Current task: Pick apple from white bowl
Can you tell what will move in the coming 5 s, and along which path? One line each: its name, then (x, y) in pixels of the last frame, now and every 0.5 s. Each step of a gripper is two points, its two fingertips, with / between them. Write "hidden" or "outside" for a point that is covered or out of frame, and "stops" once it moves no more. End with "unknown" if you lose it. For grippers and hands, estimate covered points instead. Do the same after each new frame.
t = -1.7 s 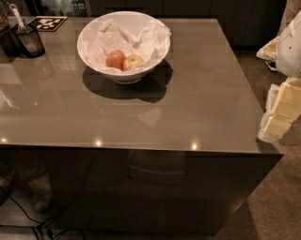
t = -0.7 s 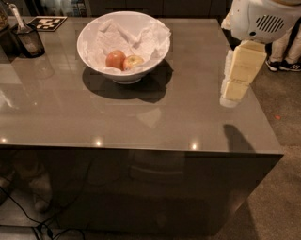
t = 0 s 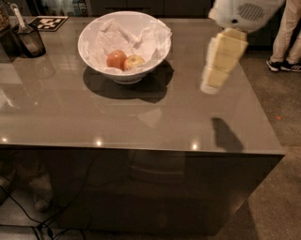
robot gripper with yellow fingers: (209, 90)/(210, 15) (183, 66)/(189, 4) (173, 56)/(181, 0) (168, 52)/(177, 0) (157, 49)/(166, 0) (122, 52)/(134, 2) (123, 51)/(136, 4) (129, 53)/(142, 11) (130, 56)/(143, 17) (128, 61)/(141, 22) (125, 68)/(138, 32)

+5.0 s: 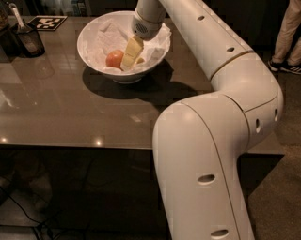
robot gripper with yellow fingers: (125, 68)/(138, 32) (125, 72)/(138, 37) (124, 75)/(138, 43) (128, 74)/(137, 52) (130, 73)/(136, 58) (130, 72)/(136, 60) (130, 68)/(135, 57) (130, 60)/(133, 53) (129, 58)/(133, 49) (125, 61)/(132, 46) (122, 64)/(132, 43)

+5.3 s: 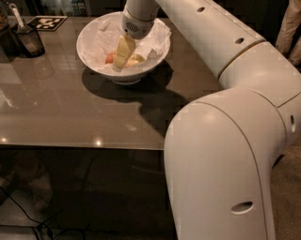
robot gripper with yellow fingers: (117, 69)/(132, 30) (115, 67)/(131, 26) (111, 60)/(128, 17) (112, 55)/(129, 13) (115, 47)/(134, 7) (116, 45)/(136, 5) (117, 47)/(136, 9) (121, 52)/(139, 16) (122, 56)/(140, 22) (121, 63)/(139, 29) (122, 65)/(140, 32)

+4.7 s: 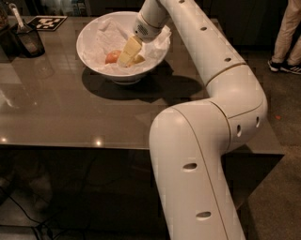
yellow-red apple: (135, 63) (135, 63) hidden hidden hidden hidden hidden hidden hidden (130, 56) (131, 52)
robot gripper with yellow fingers: (121, 65)/(139, 31) (123, 66)/(140, 32) (124, 67)/(141, 36) (124, 70)/(141, 41) (125, 73)/(141, 46) (127, 71)/(140, 50) (129, 70)/(139, 55) (127, 68)/(138, 54) (122, 63)/(135, 50) (120, 62)/(134, 47) (120, 56)/(135, 43)

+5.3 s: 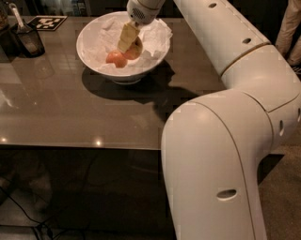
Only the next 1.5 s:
yellow-red apple: (132, 48) (134, 42) (134, 31) (133, 22)
robot gripper with yellow fingers: (121, 51)/(136, 39) (124, 44)/(138, 32) (124, 33)/(138, 21) (123, 24)/(137, 13)

